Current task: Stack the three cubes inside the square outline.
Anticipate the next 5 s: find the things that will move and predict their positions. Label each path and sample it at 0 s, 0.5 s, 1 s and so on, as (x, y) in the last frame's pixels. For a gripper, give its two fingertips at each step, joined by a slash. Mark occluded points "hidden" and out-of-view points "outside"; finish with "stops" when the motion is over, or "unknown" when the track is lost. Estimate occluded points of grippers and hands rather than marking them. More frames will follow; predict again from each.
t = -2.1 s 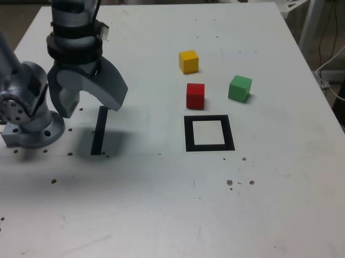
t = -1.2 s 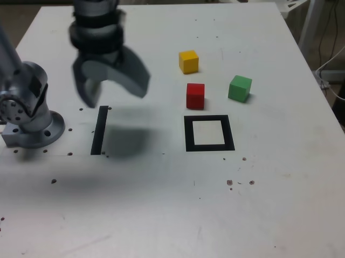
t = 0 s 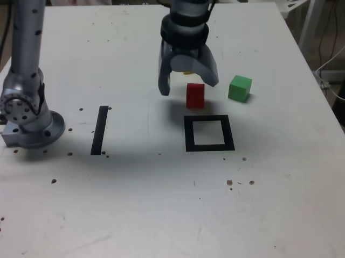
red cube: (195, 96) (195, 96) (195, 97) (195, 98) (194, 99) (198, 107) (202, 116) (207, 125) stops
gripper: (210, 93)/(168, 88) (210, 102)/(174, 97) (196, 103)/(180, 101) (193, 102)/(181, 101) (198, 104)/(185, 102) (202, 115)/(189, 114) (205, 124)/(192, 122) (211, 131)/(197, 129) (235, 136)/(191, 130) (222, 103)/(176, 100) (205, 65)/(163, 64)

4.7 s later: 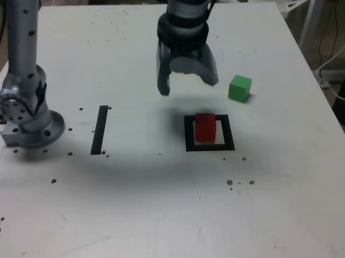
yellow cube: (189, 62) (189, 62) (189, 62) (189, 62) (191, 62) (191, 60) (194, 70) (199, 90) (203, 106) (205, 112) (206, 112)
gripper: (212, 89)/(167, 87) (204, 55)/(165, 55) (211, 62)/(176, 60) (200, 69)/(181, 67) (193, 69)/(183, 68) (193, 68)/(183, 67) (198, 76)/(185, 74) (205, 102)/(191, 99) (210, 119)/(196, 116) (210, 123)/(196, 120) (238, 127)/(195, 120)

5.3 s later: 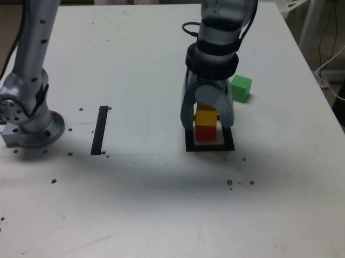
green cube: (240, 89) (240, 89) (240, 89) (240, 89) (240, 89) (239, 89) (234, 83) (223, 67) (213, 58) (211, 72) (208, 85)
gripper: (238, 128)/(191, 120) (238, 83)/(192, 78) (254, 75)/(211, 64) (262, 93)/(222, 79) (256, 106)/(225, 94) (240, 99)/(229, 95) (238, 97)/(228, 93) (231, 79)/(219, 75) (216, 71)/(203, 69) (208, 85)/(194, 82) (211, 98)/(197, 96)

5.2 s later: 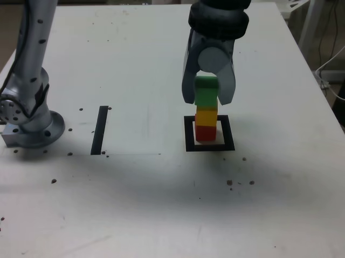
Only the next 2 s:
gripper: (212, 102)/(197, 99) (228, 109)/(201, 104) (246, 109)/(195, 100) (221, 84)/(169, 78) (153, 86)/(103, 77)

